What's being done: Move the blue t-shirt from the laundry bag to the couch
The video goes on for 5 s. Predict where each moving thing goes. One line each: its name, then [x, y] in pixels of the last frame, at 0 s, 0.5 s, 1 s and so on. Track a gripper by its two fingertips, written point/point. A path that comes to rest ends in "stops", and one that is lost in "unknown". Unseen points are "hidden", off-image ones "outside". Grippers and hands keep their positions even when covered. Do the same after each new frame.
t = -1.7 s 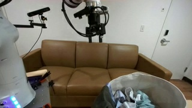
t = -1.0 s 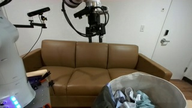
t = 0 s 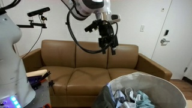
gripper: [114, 55]/[105, 54] [114, 61]/[106, 59] [124, 99]/[113, 84] outside/[109, 101] outside/[115, 94] outside/[119, 102] outside/[127, 96] outside/[126, 97] outside/[129, 107] outside outside

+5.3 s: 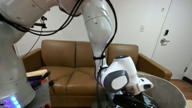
light blue t-shirt: [144, 101] [144, 101] [144, 100] [148, 95] [148, 90] [147, 75] [141, 64] [131, 63] [121, 61] [113, 62] [111, 67]
gripper: outside outside [138, 104]/[137, 103] [147, 79]/[146, 79] [145, 72]/[143, 72] [144, 46]/[143, 46] [133, 32]/[132, 33] [123, 29]/[122, 29] [120, 32]/[119, 33] [118, 51]/[118, 51] [114, 56]/[113, 56]

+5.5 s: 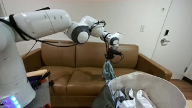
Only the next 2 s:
light blue t-shirt: [108, 72] [106, 74] [105, 75] [103, 77] [103, 76]
gripper: [107, 62]/[107, 62] [106, 64]/[106, 64] [99, 69]/[99, 69] [99, 72]/[96, 71] [106, 65]/[100, 65]

